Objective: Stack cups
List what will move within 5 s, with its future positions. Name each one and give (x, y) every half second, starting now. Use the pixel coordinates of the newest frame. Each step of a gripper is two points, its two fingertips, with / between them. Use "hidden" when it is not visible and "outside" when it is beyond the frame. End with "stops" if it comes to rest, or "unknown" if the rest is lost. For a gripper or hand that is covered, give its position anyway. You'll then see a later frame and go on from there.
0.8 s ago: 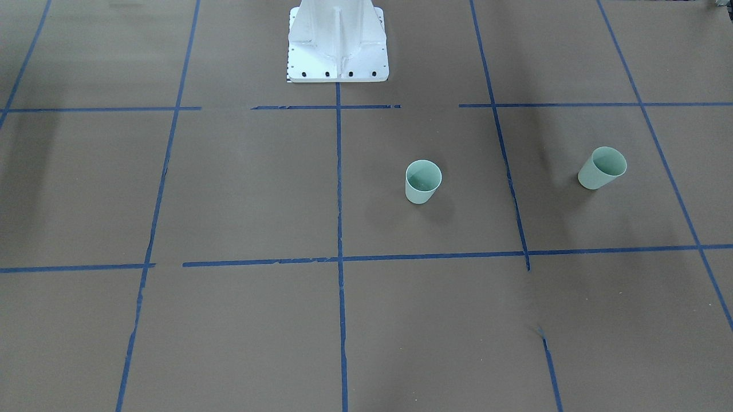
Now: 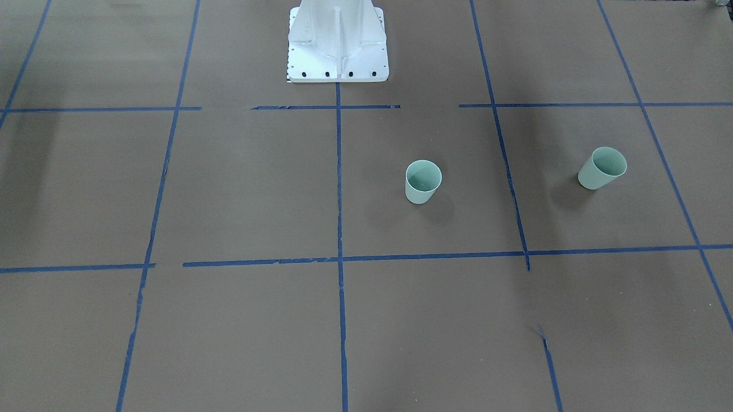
mint green cup: (602, 167) (602, 167) (602, 167) (602, 168) (602, 169) (596, 161) (546, 158) (480, 159) (455, 159) (441, 159) (431, 161)
robot's left gripper: outside (718, 171)/(678, 166) (670, 176)/(633, 174) (643, 169)/(610, 166) (626, 168)/(615, 168) (618, 163)/(617, 163) (577, 156)/(576, 156) (496, 154)/(495, 154) (463, 157)/(462, 158) (452, 154)/(451, 155) (449, 154)/(446, 155)

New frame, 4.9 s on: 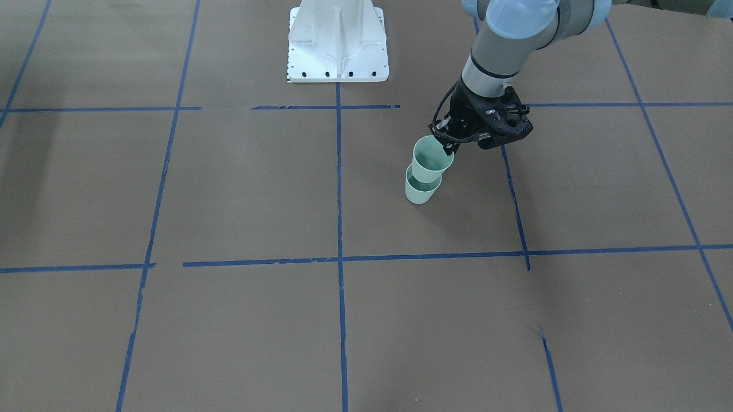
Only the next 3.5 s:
mint green cup: (432, 159) (430, 166) (428, 173) stops
robot's left gripper: (448, 153)/(447, 153) (464, 150)/(439, 159) (519, 149)/(479, 154) (677, 155)/(628, 151) outside outside stops

